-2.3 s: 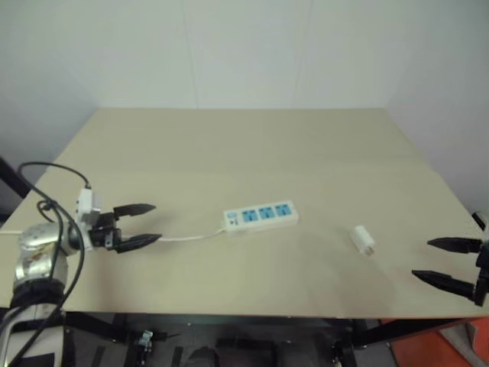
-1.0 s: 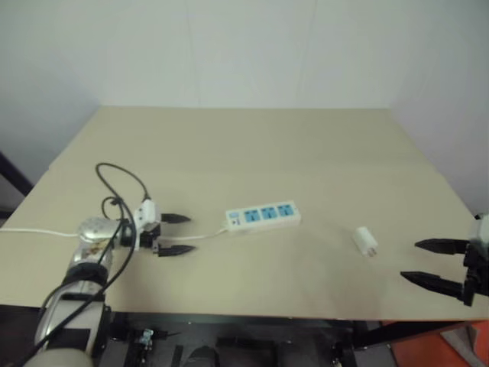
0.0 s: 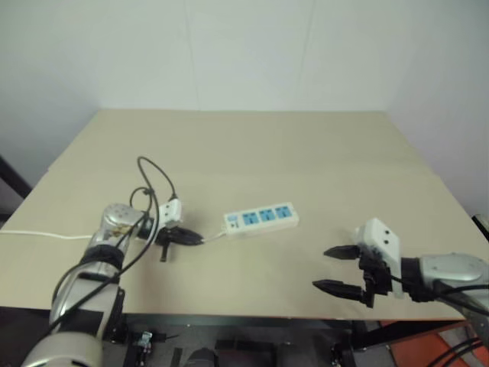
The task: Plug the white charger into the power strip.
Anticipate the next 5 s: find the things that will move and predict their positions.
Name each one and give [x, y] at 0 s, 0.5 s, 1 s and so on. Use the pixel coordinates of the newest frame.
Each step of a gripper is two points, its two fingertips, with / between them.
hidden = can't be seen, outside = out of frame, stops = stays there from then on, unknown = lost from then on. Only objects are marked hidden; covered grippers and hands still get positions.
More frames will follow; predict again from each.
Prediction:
white power strip with blue sockets: [261, 219] [262, 233] [263, 239] [263, 239] [265, 241] [269, 246] [273, 251] stops
white charger: [364, 241] [367, 243] [369, 245] [369, 245] [369, 245] [369, 245] [369, 245] [369, 245] [369, 245] [364, 240] [352, 228]
left gripper: [203, 238]/[203, 242] [208, 247]/[210, 261] [214, 236]/[220, 261] [225, 226]/[233, 257] [234, 229]/[241, 259] [237, 233]/[243, 262] [241, 238]/[246, 265] stops
right gripper: [323, 253]/[312, 283] [324, 255]/[313, 284] [325, 256]/[314, 285] [327, 255]/[314, 285] [332, 246]/[318, 272] [339, 233]/[325, 251] [346, 219]/[332, 230] [356, 221]/[338, 231] [366, 226]/[342, 236] [362, 227]/[341, 236] [347, 216]/[333, 224]

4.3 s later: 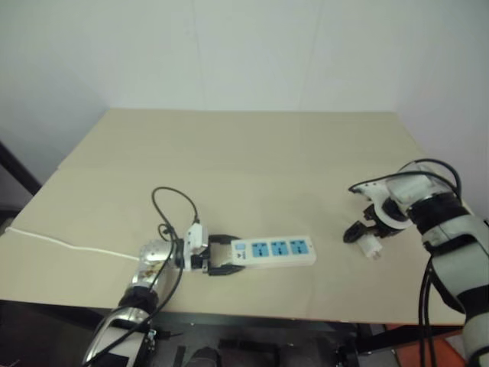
white charger: [369, 245] [357, 232] [345, 220] [305, 218] [277, 227] [250, 236] [255, 236] [255, 238] [255, 240] stops
right gripper: [368, 231]/[344, 241] [353, 220]/[336, 229] [338, 209]/[329, 217] [296, 207]/[290, 214] [269, 215]/[265, 224] [243, 222]/[239, 233] [248, 222]/[245, 232] [248, 224]/[245, 236] [247, 227]/[245, 239] stops

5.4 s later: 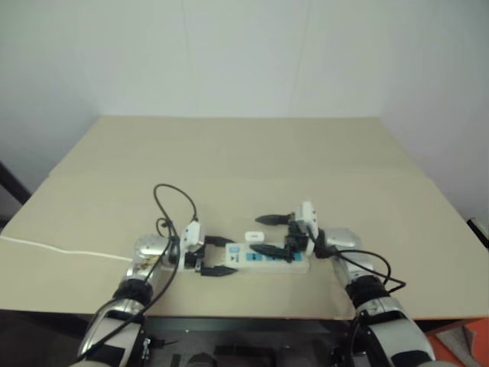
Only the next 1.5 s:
left gripper: [235, 242]/[238, 270] [238, 242]/[238, 274] [196, 223]/[194, 255] [185, 225]/[183, 256]
right gripper: [254, 219]/[249, 246] [270, 224]/[267, 252] [332, 213]/[329, 245] [364, 222]/[361, 255]

